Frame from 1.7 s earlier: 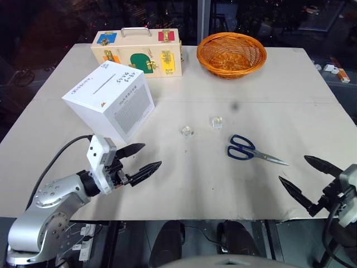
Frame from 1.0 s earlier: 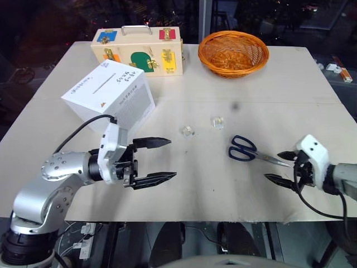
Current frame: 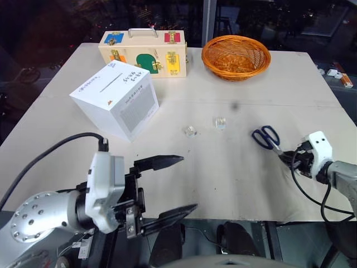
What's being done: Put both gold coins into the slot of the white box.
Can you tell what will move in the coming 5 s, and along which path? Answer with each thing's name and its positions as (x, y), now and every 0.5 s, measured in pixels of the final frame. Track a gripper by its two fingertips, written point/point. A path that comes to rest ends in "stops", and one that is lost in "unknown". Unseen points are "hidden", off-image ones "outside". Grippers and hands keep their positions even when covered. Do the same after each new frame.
blue-handled scissors: (271, 143) (275, 138) (277, 135) stops
gold coin: (218, 121) (218, 121) (218, 121) (217, 120) (215, 120) (214, 119) (213, 119) (213, 118) (214, 116) (214, 112) (212, 106)
left gripper: (184, 158)/(198, 205) (171, 140)/(186, 168) (155, 133)/(171, 150) (145, 138)/(160, 157) (144, 137)/(160, 156) (148, 131)/(165, 150) (154, 125)/(171, 143) (158, 121)/(175, 139) (159, 122)/(176, 140) (168, 119)/(182, 134) (187, 108)/(194, 118)
right gripper: (278, 156)/(281, 153) (257, 132)/(266, 132) (230, 119)/(243, 119) (213, 120)/(223, 117) (211, 118)/(220, 114) (211, 120)/(218, 115) (210, 126)/(216, 117) (210, 125)/(215, 117) (212, 119)/(215, 115) (213, 114)/(215, 111) (213, 108)/(216, 106)

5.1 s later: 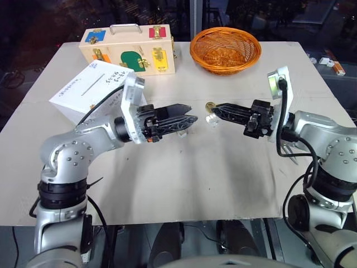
gold coin: (211, 107) (209, 112) (206, 117) (203, 122) (201, 124) (160, 99) (119, 73) (91, 65) (93, 75) (96, 78) hidden
left gripper: (192, 108)/(198, 118) (198, 111)/(201, 117) (199, 116)/(201, 120) (199, 120)/(200, 122) (199, 121)/(200, 123) (158, 96)/(159, 99) (118, 72)/(118, 74) (90, 64)/(91, 65) (93, 73)/(93, 75) (96, 77)/(97, 79) (105, 61)/(114, 71)
right gripper: (212, 109)/(214, 107) (210, 114)/(213, 111) (207, 119)/(210, 116) (204, 125)/(207, 121) (202, 127)/(205, 123) (202, 124)/(208, 108) (201, 120)/(212, 93) (202, 117)/(215, 80) (205, 113)/(218, 75) (205, 113)/(219, 75) (197, 122)/(213, 93)

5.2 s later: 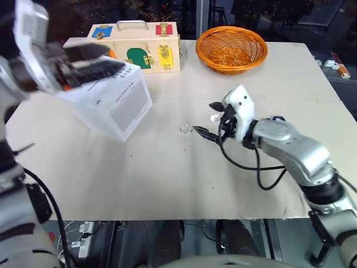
gold coin: (184, 130) (182, 129) (181, 129) (181, 126) (181, 115) (188, 102) (187, 107) (190, 108) (190, 105) (132, 69) (75, 65)
left gripper: (110, 49)/(126, 65) (143, 125)/(156, 143) (135, 134)/(149, 152) (134, 132)/(149, 150) (135, 126)/(150, 142) (160, 108)/(167, 117) (184, 104)/(187, 111) (186, 106)/(187, 108) (186, 104)/(187, 107) (128, 70)/(129, 72) (73, 65)/(74, 67)
right gripper: (192, 127)/(209, 105) (183, 128)/(190, 121) (180, 131)/(185, 125) (180, 128)/(183, 125) (180, 116)/(182, 114) (187, 102)/(190, 100) (187, 108)/(190, 106) (189, 108)/(192, 106) (188, 106)/(191, 103) (197, 118)/(210, 89) (199, 122)/(209, 83)

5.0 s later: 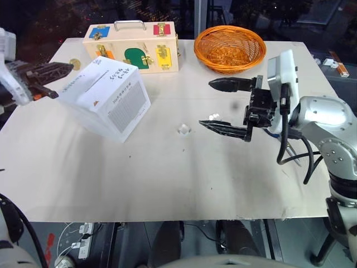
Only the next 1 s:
gold coin: (75, 65) (88, 77) hidden
left gripper: (73, 65)/(74, 67) (87, 78)/(88, 80) (94, 80)/(95, 82)

